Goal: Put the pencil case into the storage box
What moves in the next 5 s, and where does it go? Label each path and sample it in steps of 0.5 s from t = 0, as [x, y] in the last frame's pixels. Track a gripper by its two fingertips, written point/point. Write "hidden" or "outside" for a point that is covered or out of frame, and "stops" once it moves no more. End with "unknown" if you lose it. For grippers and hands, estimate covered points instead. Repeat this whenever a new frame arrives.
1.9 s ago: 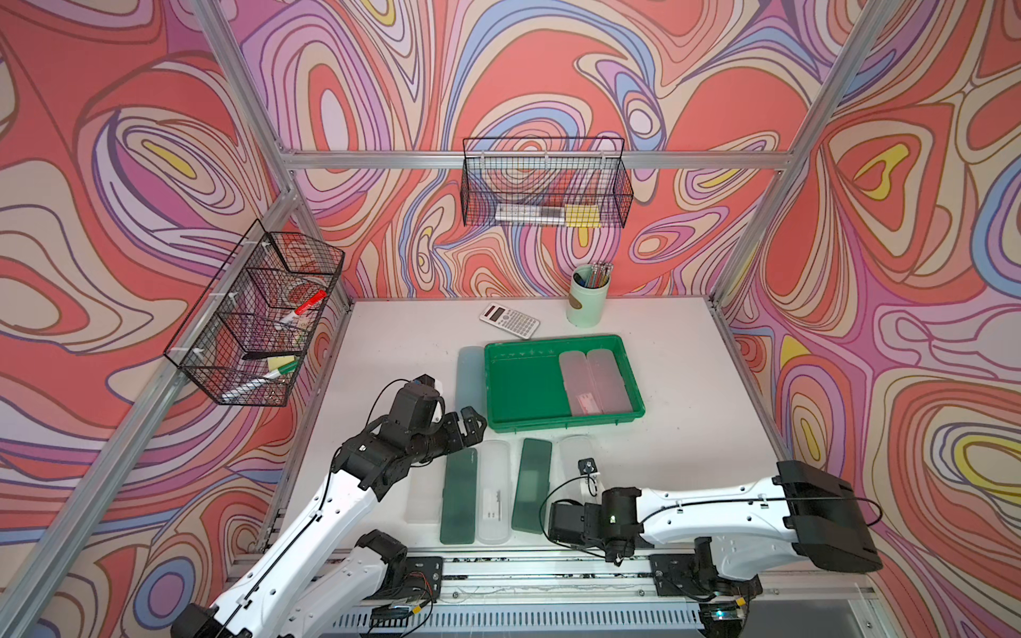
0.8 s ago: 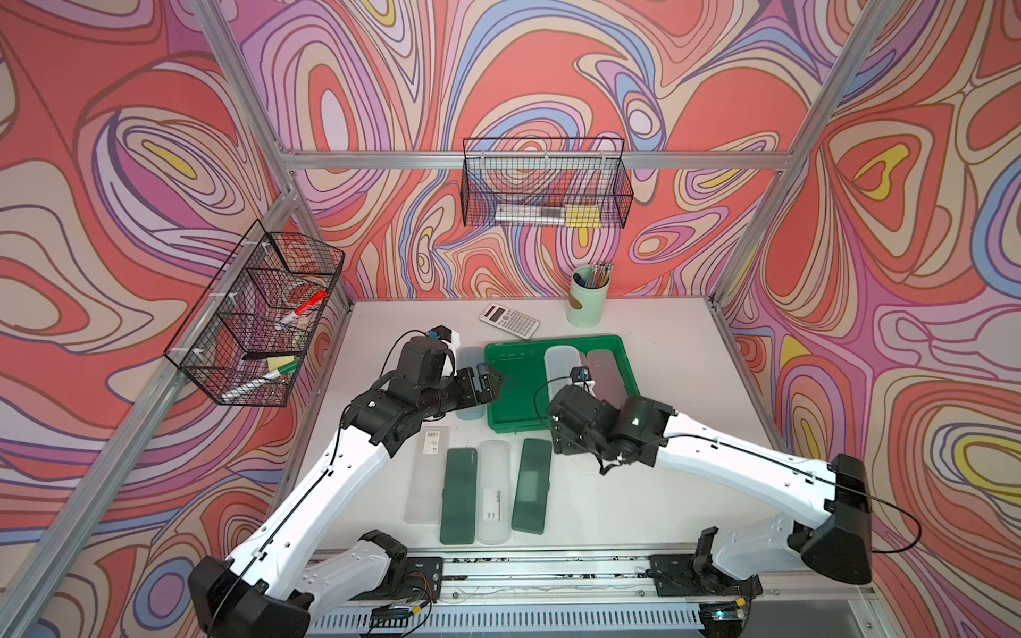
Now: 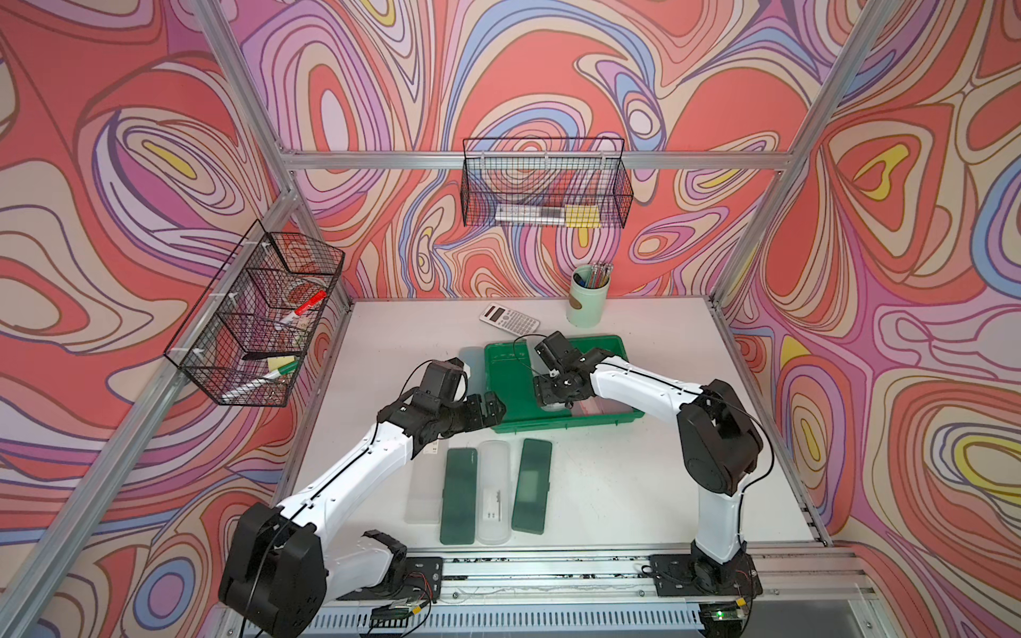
left gripper: [498, 399]/[501, 421] [493, 396]/[496, 419] [493, 396]/[496, 419] [493, 396]/[496, 419] [494, 399]/[497, 422] [497, 400]/[500, 421] [496, 400]/[500, 422] [483, 409]/[488, 435] [464, 422]/[472, 449] [451, 424]/[461, 452] [452, 423]/[462, 450]
right gripper: [534, 392]/[566, 389] [536, 394]/[568, 392] [539, 399]/[569, 396] [535, 400]/[566, 397] [523, 398]/[553, 395] [526, 400]/[552, 398] [528, 397]/[553, 395] [536, 401]/[564, 399] [518, 467]/[554, 468] [510, 503]/[547, 505] [517, 509]/[554, 507]

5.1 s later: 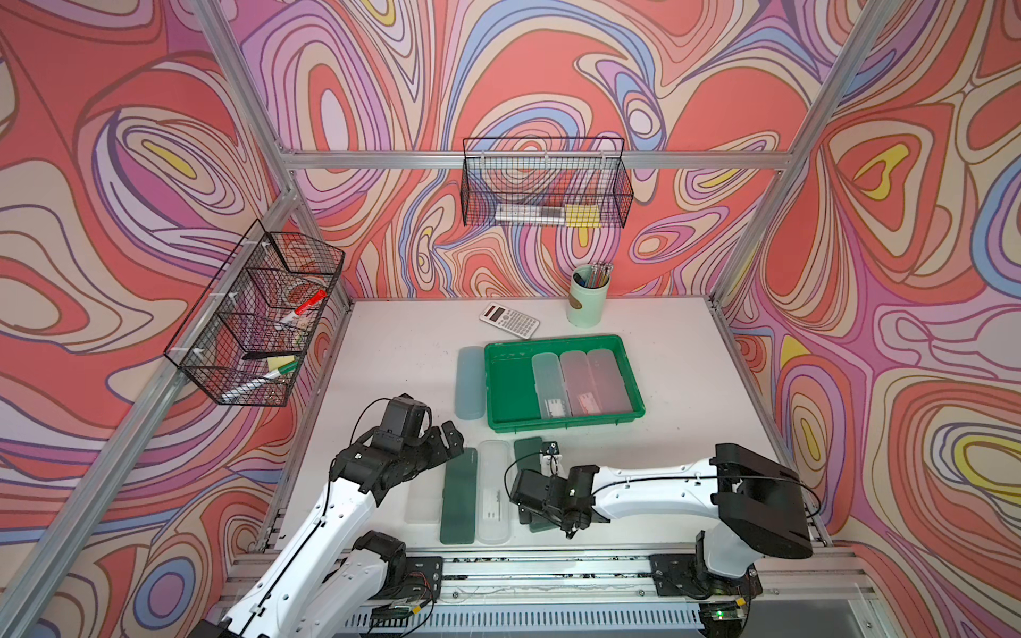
dark green pencil case: [534, 483] [544, 480] [542, 480] [545, 478] [549, 477] [554, 475] [540, 433] [526, 391] stops
left gripper: [453, 423]/[463, 450] [455, 423]/[464, 450] [453, 423]/[463, 450] [454, 418]/[464, 447] [454, 412]/[462, 442] [453, 407]/[459, 437] [465, 392]/[472, 420] [478, 378]/[486, 404] [474, 372]/[481, 398] [472, 375]/[478, 401] [470, 388]/[475, 415]
right gripper: [518, 510]/[555, 507] [538, 509]/[573, 496] [534, 507]/[570, 494] [538, 507]/[573, 494] [544, 506]/[579, 492] [550, 506]/[585, 490] [532, 461]/[567, 449] [514, 416]/[548, 408] [505, 408]/[539, 404] [503, 406]/[536, 403] [497, 395]/[528, 393]

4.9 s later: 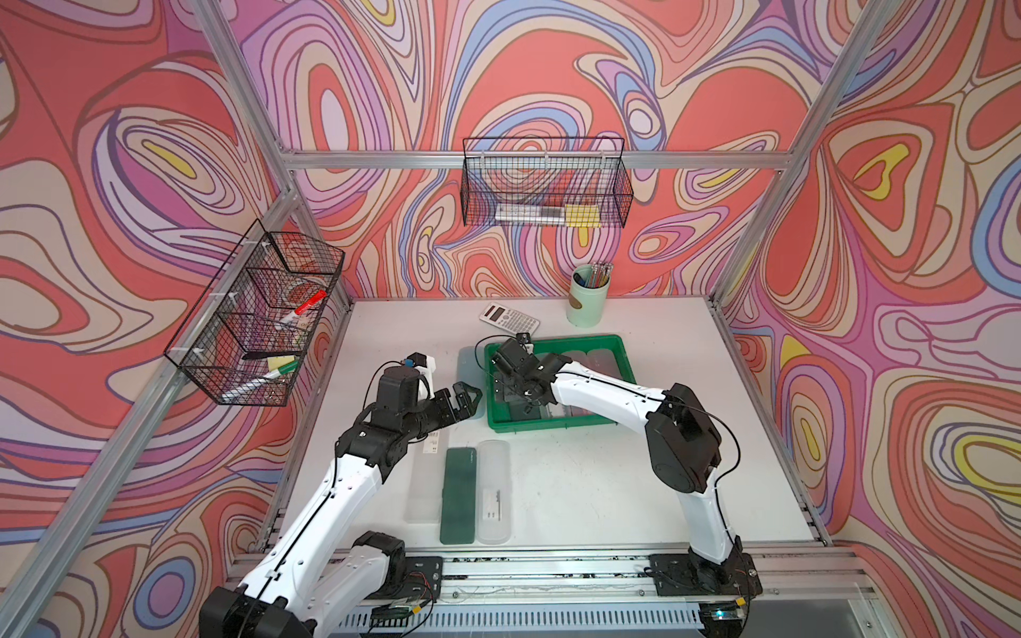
left gripper: [471, 384]/[475, 412] [467, 405]/[474, 429] [469, 405]/[475, 429] [466, 418]/[472, 442] [458, 424]/[466, 449] [451, 429]/[461, 454] [449, 426]/[458, 454] stops
right gripper: [498, 396]/[530, 394] [496, 391]/[523, 391] [499, 391]/[525, 391] [525, 378]/[555, 380] [497, 451]/[532, 451] [477, 509]/[515, 509] [487, 511]/[524, 507] [496, 514]/[533, 506] [491, 515]/[528, 509] [491, 515]/[528, 509] [501, 515]/[537, 503]

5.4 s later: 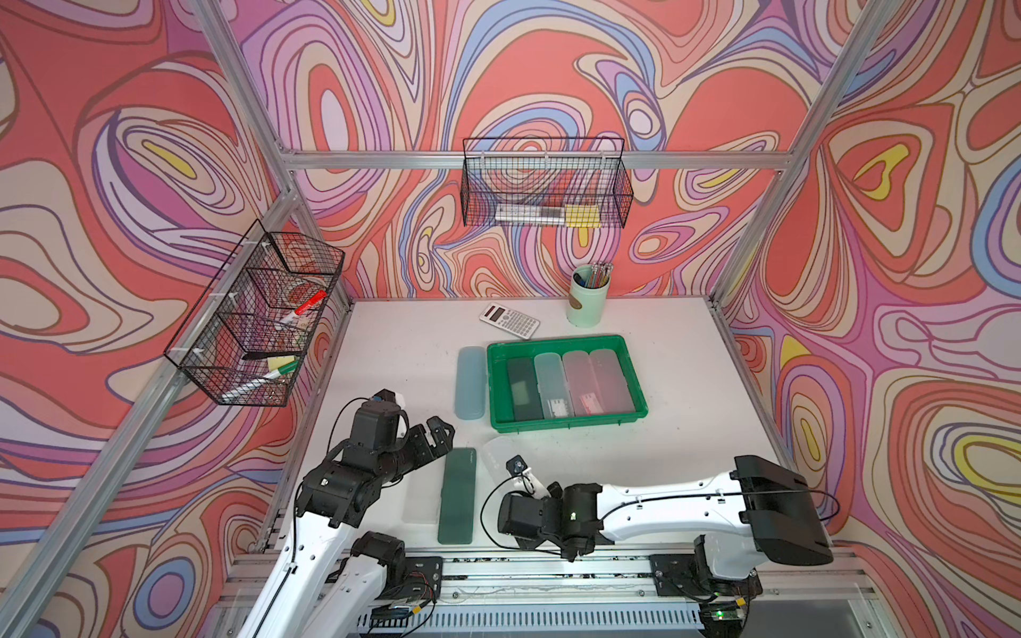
frosted rounded pencil case: [515, 482] [533, 432] [550, 383] [582, 371] [592, 375] [595, 378] [599, 378] [600, 378] [605, 378] stops
left gripper: [442, 418]/[451, 447] [456, 383]/[466, 411] [471, 348]/[480, 376] [478, 351]/[486, 375] [481, 354]/[489, 378] [482, 356]/[490, 380] [481, 359]/[487, 383] [482, 368]/[488, 392] [482, 369]/[488, 393] [479, 373]/[486, 398] [466, 390]/[474, 416]
right gripper: [509, 515]/[544, 499] [523, 459]/[557, 448] [536, 402]/[570, 398] [567, 387]/[601, 384] [578, 393]/[610, 390] [581, 396]/[613, 392] [581, 378]/[614, 376] [577, 381]/[609, 380] [582, 387]/[610, 386] [586, 391]/[612, 390] [587, 382]/[616, 384]

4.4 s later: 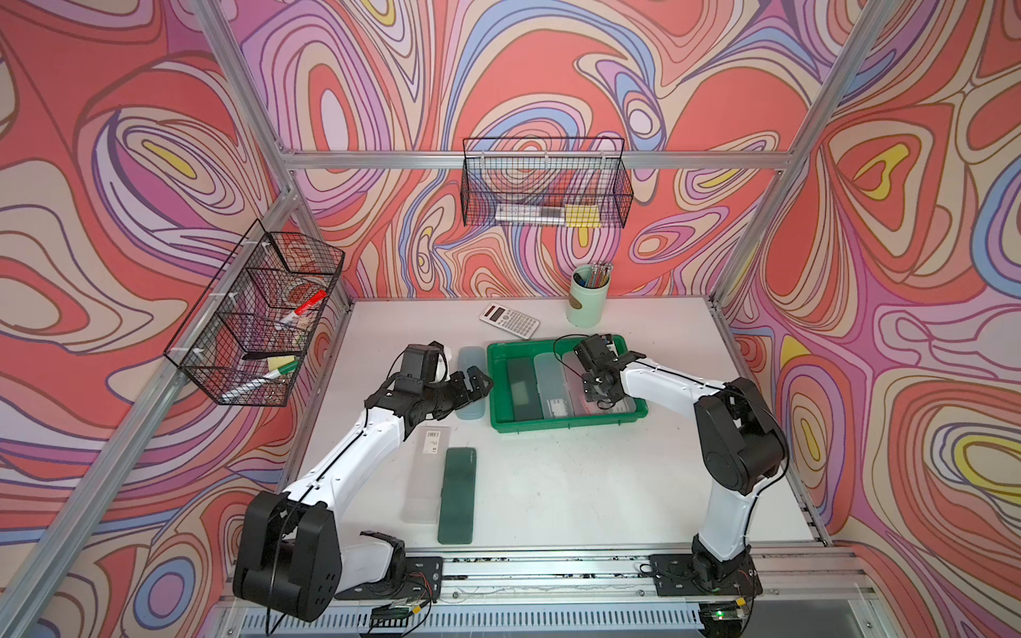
dark green pencil case: [458, 494] [458, 494] [458, 494] [458, 494] [462, 493] [471, 491] [476, 489] [485, 487] [493, 474] [503, 430] [557, 374]
left gripper: [482, 370]/[488, 394] [468, 387]/[477, 413] [454, 400]/[464, 427] [438, 397]/[449, 422] [429, 396]/[441, 420] [431, 397]/[444, 421] [432, 396]/[445, 420] [431, 389]/[444, 415] [424, 374]/[437, 402] [418, 357]/[432, 388] [471, 363]/[478, 390]
right gripper: [585, 392]/[611, 391] [586, 384]/[615, 385] [571, 390]/[603, 395] [488, 458]/[523, 462] [444, 502]/[480, 502] [456, 508]/[493, 502] [462, 511]/[499, 502] [472, 512]/[508, 500] [483, 499]/[518, 485] [493, 456]/[530, 443] [546, 396]/[581, 389]

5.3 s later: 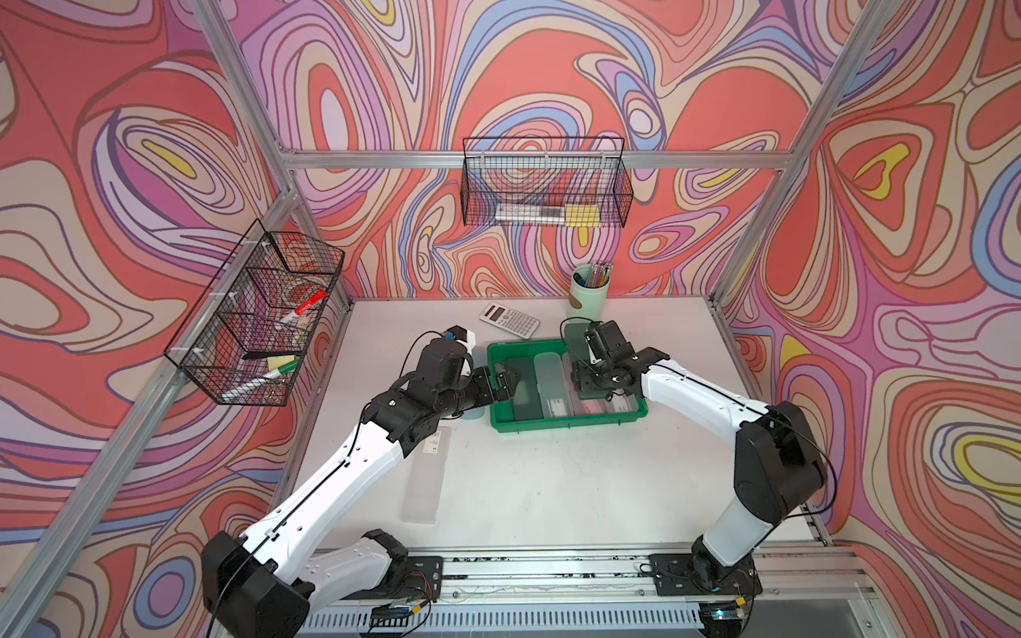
clear rectangular pencil case: [426, 474] [426, 474] [426, 474] [426, 474] [426, 474] [426, 474] [431, 470] [444, 465] stops
left gripper: [510, 370]/[514, 396] [517, 377]/[520, 400] [518, 378]/[521, 401] [505, 383]/[510, 408] [464, 402]/[474, 430] [445, 439]/[456, 466] [443, 441]/[455, 466] [455, 432]/[466, 456] [441, 405]/[454, 431] [420, 393]/[434, 419] [419, 394]/[434, 419]
right gripper: [573, 381]/[606, 378] [573, 391]/[605, 388] [572, 394]/[606, 391] [576, 389]/[611, 387] [585, 373]/[617, 376] [550, 408]/[581, 415] [552, 413]/[582, 420] [540, 422]/[565, 434] [490, 445]/[507, 467] [458, 481]/[480, 499] [446, 488]/[470, 504]

